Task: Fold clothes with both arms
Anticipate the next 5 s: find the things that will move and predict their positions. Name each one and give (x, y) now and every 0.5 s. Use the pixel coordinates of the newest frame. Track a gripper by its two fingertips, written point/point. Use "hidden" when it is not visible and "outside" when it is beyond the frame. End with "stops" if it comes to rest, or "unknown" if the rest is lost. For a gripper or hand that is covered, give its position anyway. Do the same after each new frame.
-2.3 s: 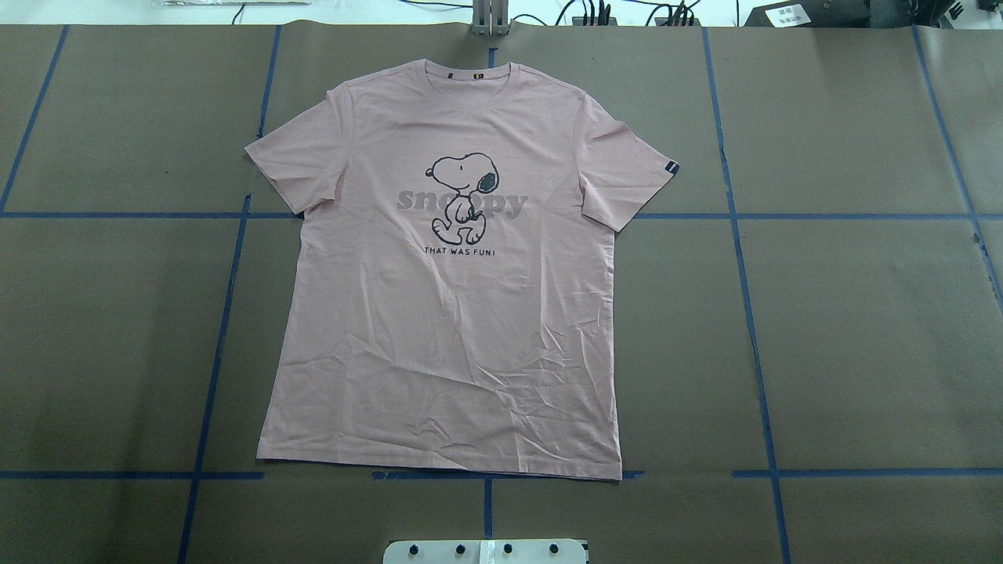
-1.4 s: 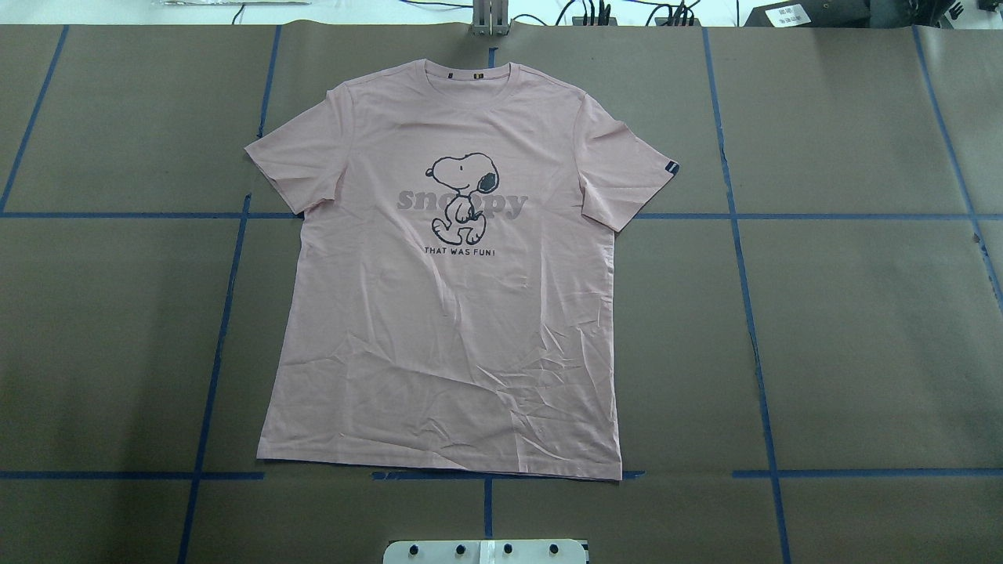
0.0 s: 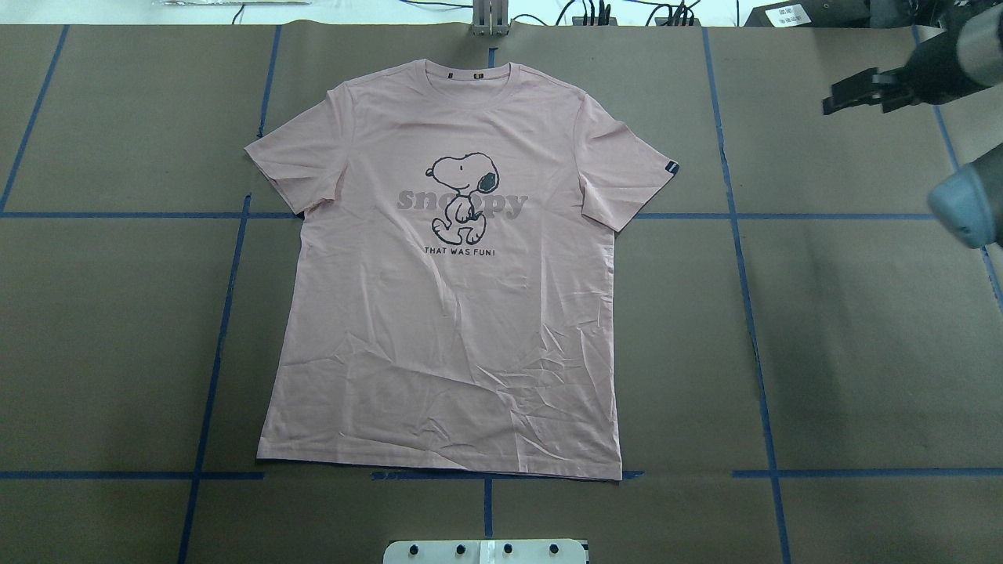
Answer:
robot's right gripper: (823, 110)/(878, 107) (673, 145)/(719, 147) (654, 162)/(690, 162) (658, 168)/(689, 169) (656, 166)/(684, 166) (657, 164)/(677, 164) (666, 161)/(667, 161) (636, 140)/(637, 140) (568, 142)/(569, 142) (551, 142)/(555, 143) (535, 120)/(566, 126)

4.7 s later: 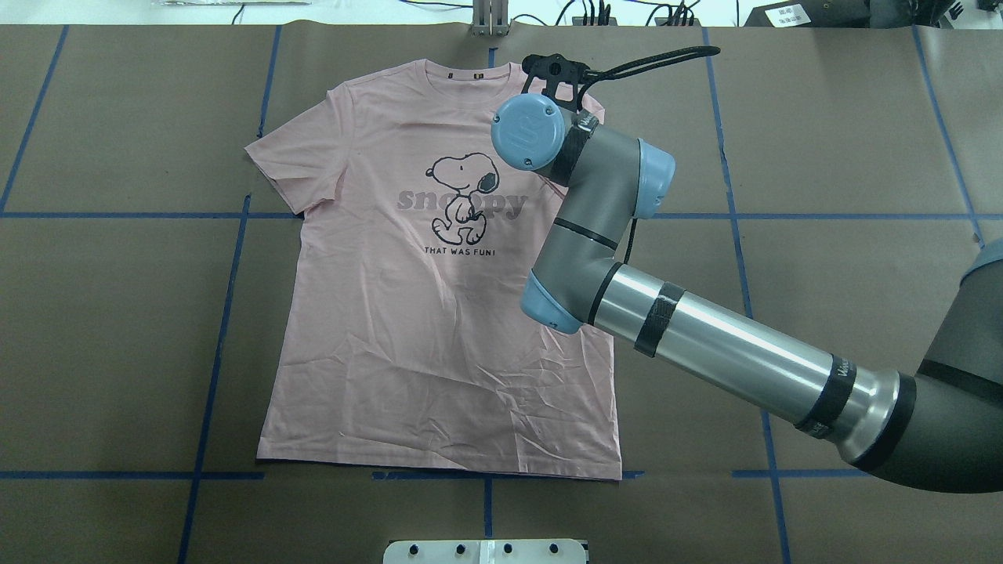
robot's left gripper: outside outside (19, 83)/(67, 109) (148, 104)/(180, 112) (229, 131)/(256, 134) (240, 140)/(264, 143) (249, 150)/(270, 152) (250, 153)/(271, 155) (248, 151)/(267, 153) (257, 152)/(257, 152) (277, 135)/(277, 135)
robot's right gripper: (548, 140)/(557, 142) (537, 104)/(579, 110) (626, 72)/(684, 71) (735, 85)/(787, 85) (751, 90)/(803, 89) stops

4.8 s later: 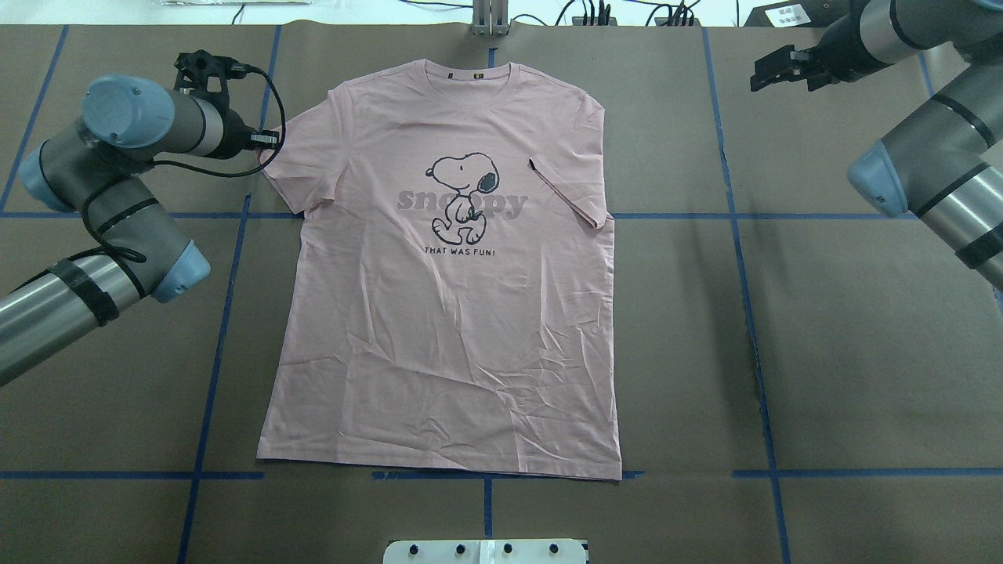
robot's left gripper: (267, 144)/(267, 144) (315, 129)/(316, 129) (370, 143)/(371, 143) (365, 138)/(392, 141) (336, 156)/(394, 163) (314, 239)/(373, 248) (283, 356)/(335, 357) (268, 421)/(296, 419) (264, 439)/(291, 437) (259, 442)/(287, 440) (250, 444)/(281, 442)
robot's right gripper: (752, 86)/(804, 85) (752, 86)/(804, 85) (751, 87)/(803, 87) (746, 86)/(798, 86) (690, 132)/(743, 139) (625, 295)/(685, 309) (606, 422)/(661, 438) (604, 437)/(654, 451) stops

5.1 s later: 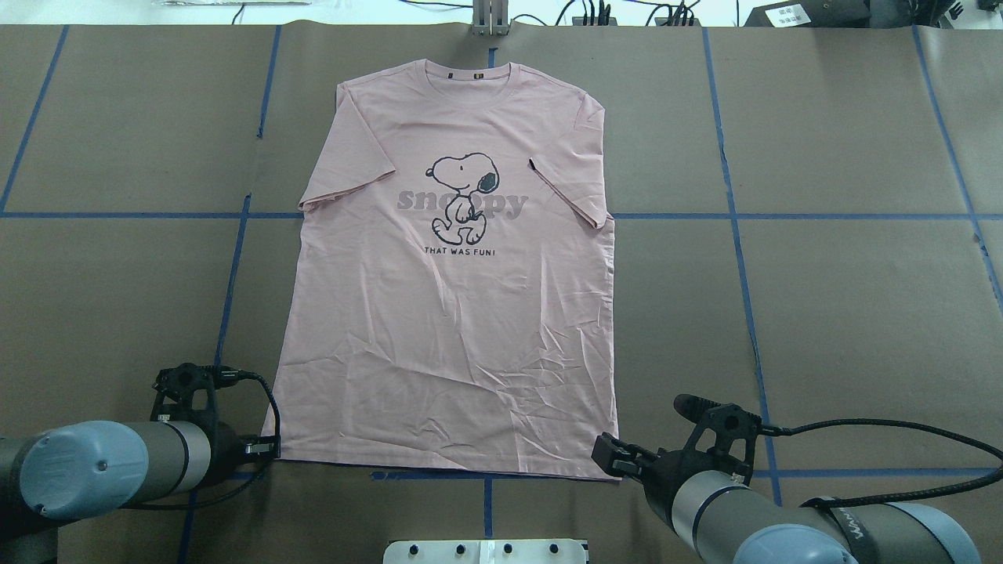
pink Snoopy T-shirt: (453, 277) (453, 277) (453, 277) (453, 277) (453, 277) (453, 277) (453, 277) (453, 277) (454, 278) (456, 284) (463, 340)
robot's left gripper: (250, 445)/(279, 443) (268, 447)/(268, 447) (271, 449)/(272, 449) (272, 448)/(273, 448) (272, 449)/(273, 449) (272, 449)/(273, 449) (272, 449)/(273, 449) (272, 449)/(273, 449) (274, 449)/(275, 449) (280, 456)/(281, 456) (256, 485)/(257, 485)
robot's right gripper: (603, 440)/(655, 454) (603, 441)/(655, 455) (603, 446)/(651, 462) (598, 459)/(631, 472) (601, 464)/(635, 476) (601, 467)/(634, 478) (600, 468)/(631, 478) (597, 468)/(625, 477) (611, 467)/(612, 467) (614, 449)/(615, 450) (681, 453)/(683, 454)

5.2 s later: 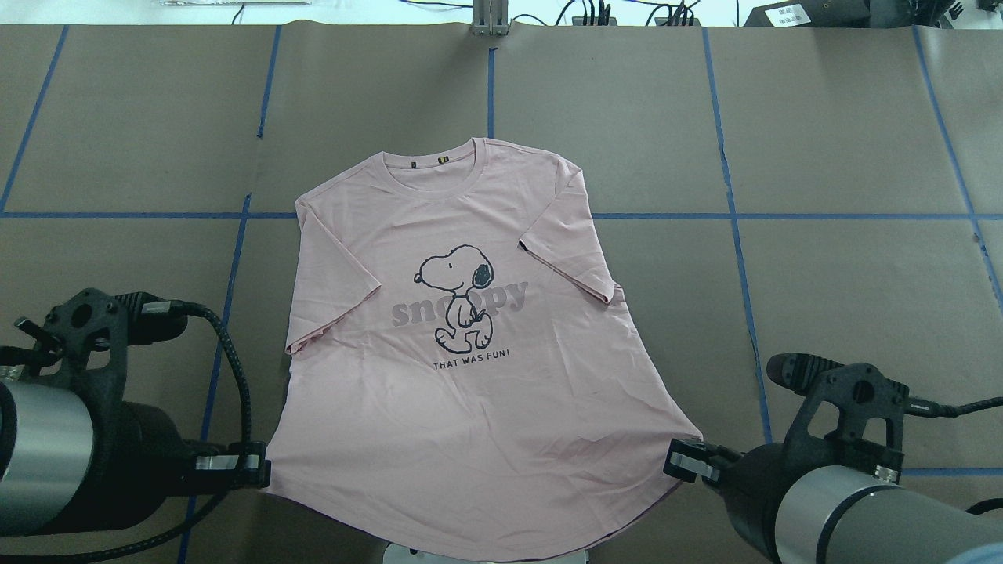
pink Snoopy T-shirt: (467, 367) (461, 326) (456, 278) (453, 268) (453, 263) stops
robot's left gripper: (263, 472)/(265, 471) (281, 378)/(282, 378) (279, 271)/(280, 271) (275, 205)/(276, 206) (265, 157)/(280, 159) (227, 145)/(282, 158) (249, 233)/(306, 239) (292, 329)/(328, 328) (289, 348)/(325, 346) (297, 361)/(326, 360) (309, 365)/(310, 365)
robot's right gripper: (692, 449)/(693, 450) (636, 360)/(637, 361) (613, 246)/(614, 247) (592, 182)/(593, 183) (589, 141)/(603, 143) (583, 122)/(636, 126) (600, 131)/(656, 135) stops

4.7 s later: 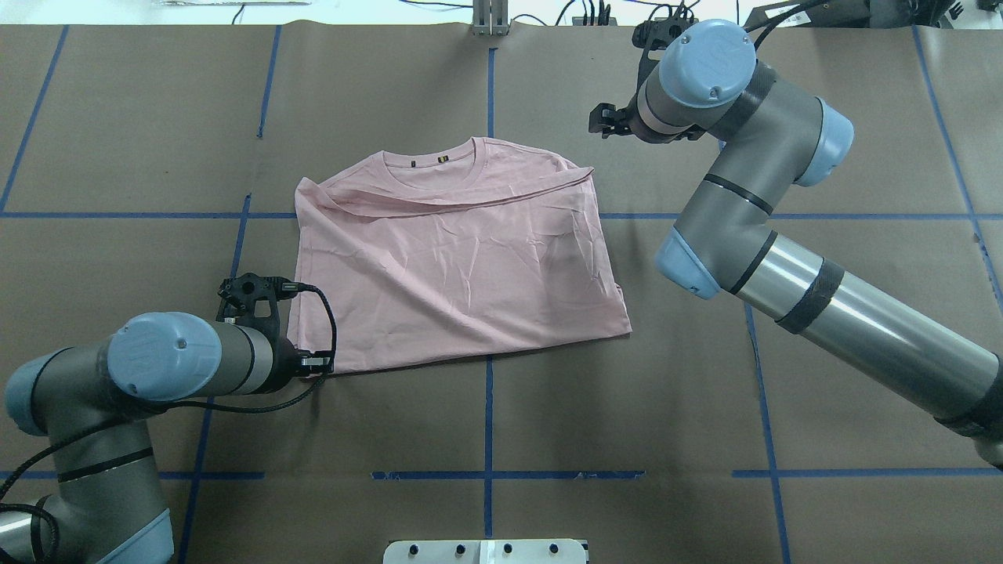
pink Snoopy T-shirt: (453, 258) (452, 258) (420, 236) (384, 211) (354, 189) stops
robot's left gripper: (301, 364)/(326, 363) (298, 365)/(298, 365) (237, 287)/(237, 287) (216, 148)/(217, 148) (227, 75)/(229, 75) (195, 73)/(235, 88) (184, 74)/(234, 93) stops
robot's right gripper: (605, 133)/(662, 137) (607, 134)/(663, 138) (609, 136)/(665, 140) (608, 138)/(664, 142) (605, 136)/(661, 140) (558, 143)/(613, 155) (472, 177)/(517, 192) (444, 212)/(487, 224) (451, 234)/(488, 243) (452, 243)/(483, 250) (455, 249)/(477, 254)

